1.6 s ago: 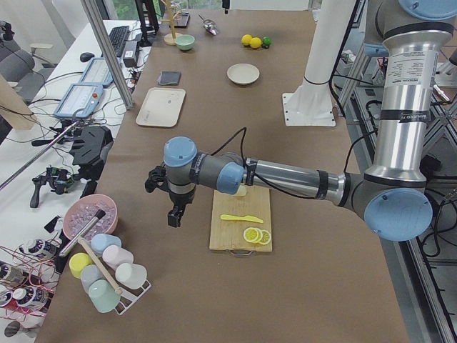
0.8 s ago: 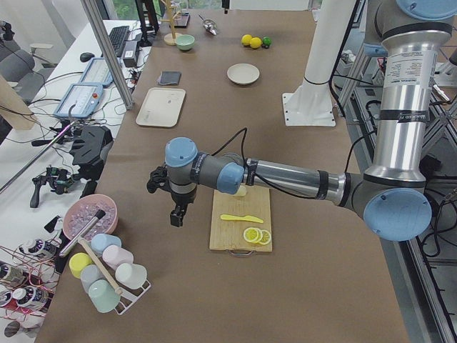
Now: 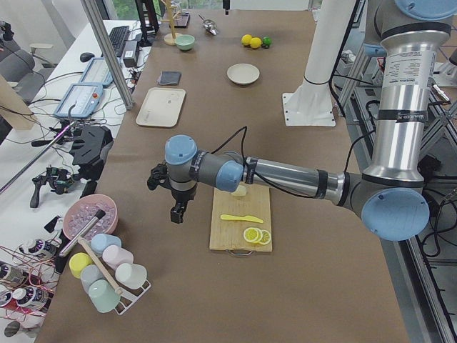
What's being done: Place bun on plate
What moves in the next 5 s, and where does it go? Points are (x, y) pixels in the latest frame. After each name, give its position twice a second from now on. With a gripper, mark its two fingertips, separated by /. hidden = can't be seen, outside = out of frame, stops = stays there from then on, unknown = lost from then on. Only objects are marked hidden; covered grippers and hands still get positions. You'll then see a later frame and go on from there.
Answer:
round cream plate: (243, 74) (243, 74) (243, 74) (243, 74) (243, 74) (243, 74) (243, 74) (243, 75) (243, 76) (240, 83) (236, 90)
robot's left gripper: (181, 221)/(191, 200) (183, 222)/(193, 201) (182, 222)/(192, 201) (181, 215)/(190, 194) (182, 210)/(190, 190) (186, 200)/(192, 181) (195, 190)/(199, 172) (204, 188)/(206, 170) (216, 190)/(216, 173) (231, 201)/(229, 183) (237, 199)/(235, 183)
robot's right gripper: (227, 17)/(225, 11) (228, 18)/(226, 12) (228, 18)/(225, 13) (227, 20)/(224, 16) (227, 35)/(225, 31) (230, 52)/(228, 48) (237, 65)/(236, 60) (241, 69)/(241, 66) (241, 69)/(241, 69) (239, 74)/(239, 74) (234, 82)/(234, 82)

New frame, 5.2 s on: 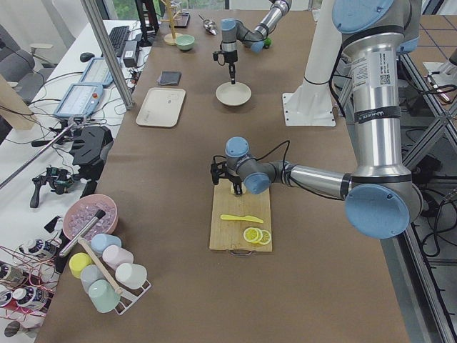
pale bun: (239, 189) (232, 164) (226, 139) (227, 124) (230, 112) (232, 101) (232, 103) (231, 104) hidden (231, 104) (231, 104)
round cream plate: (233, 94) (231, 97) (228, 99) stops
robot's left gripper: (237, 196)/(235, 184) (236, 186)/(236, 181) (227, 155)/(226, 151) (228, 121)/(227, 117) (232, 109)/(230, 105) (232, 105)/(230, 101) (232, 108)/(229, 102) (225, 112)/(221, 100) (198, 134)/(200, 121) (179, 182)/(189, 165) (182, 233)/(193, 211)
robot's right gripper: (232, 85)/(232, 85) (227, 89)/(227, 89) (227, 91)/(227, 90) (227, 92)/(227, 91) (224, 81)/(225, 77) (225, 63)/(225, 59) (230, 52)/(229, 48) (229, 46)/(228, 42) (223, 39)/(222, 34) (219, 30)/(218, 25) (219, 23)/(217, 18)

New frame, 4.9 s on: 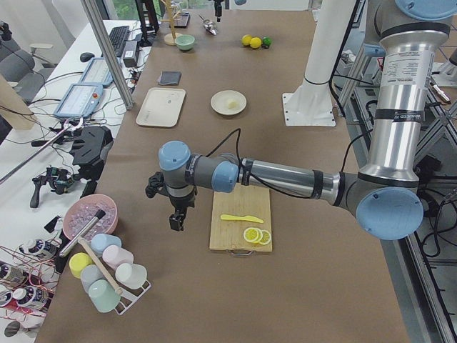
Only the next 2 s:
robot's left gripper: (181, 229)/(192, 208) (184, 241)/(195, 219) (183, 242)/(195, 220) (184, 242)/(196, 220) (182, 237)/(195, 216)

